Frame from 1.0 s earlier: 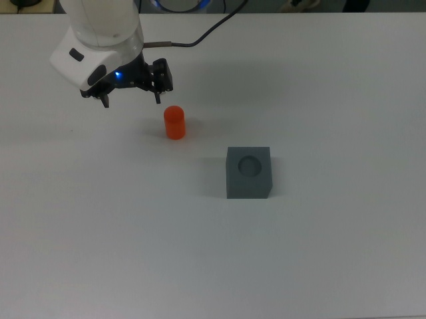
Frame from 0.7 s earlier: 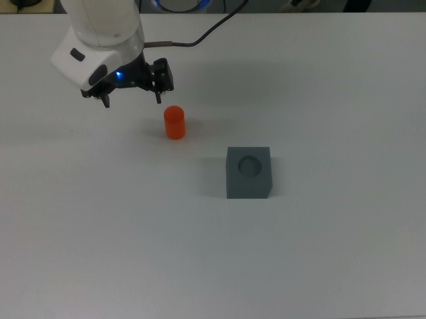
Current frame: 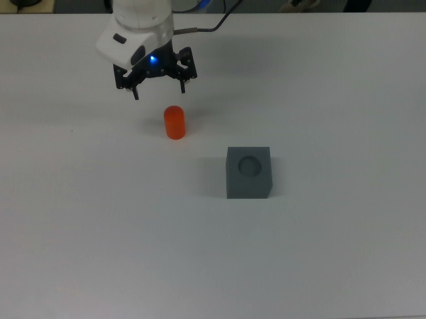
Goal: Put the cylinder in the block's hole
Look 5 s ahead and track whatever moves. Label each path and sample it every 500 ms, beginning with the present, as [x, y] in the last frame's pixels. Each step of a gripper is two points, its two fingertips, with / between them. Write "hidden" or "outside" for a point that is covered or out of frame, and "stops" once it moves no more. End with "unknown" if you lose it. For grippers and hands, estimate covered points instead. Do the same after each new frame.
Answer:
orange cylinder: [174, 122] [174, 122] [174, 122] [173, 123] [176, 119] [194, 125] [227, 148] [246, 154] [252, 159] stops
gripper: [139, 97]/[182, 90] [153, 109]/[192, 101] [157, 120]/[190, 112] [163, 121]/[183, 116] [164, 112]/[186, 107] [182, 121]/[206, 118] [216, 143]/[239, 140] [238, 151]/[262, 147] [237, 151]/[268, 146] [220, 131]/[267, 124] [147, 96]/[196, 94]

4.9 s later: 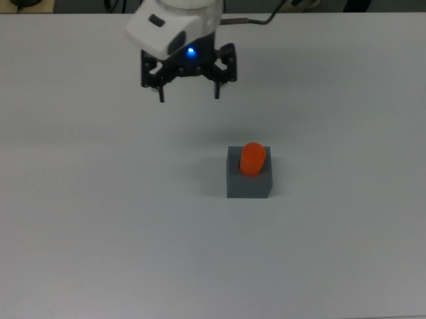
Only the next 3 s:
gripper: [164, 98]/[214, 95] [117, 93]/[165, 89] [122, 101]/[169, 97] [122, 102]/[169, 98] [118, 101]/[164, 98] stops

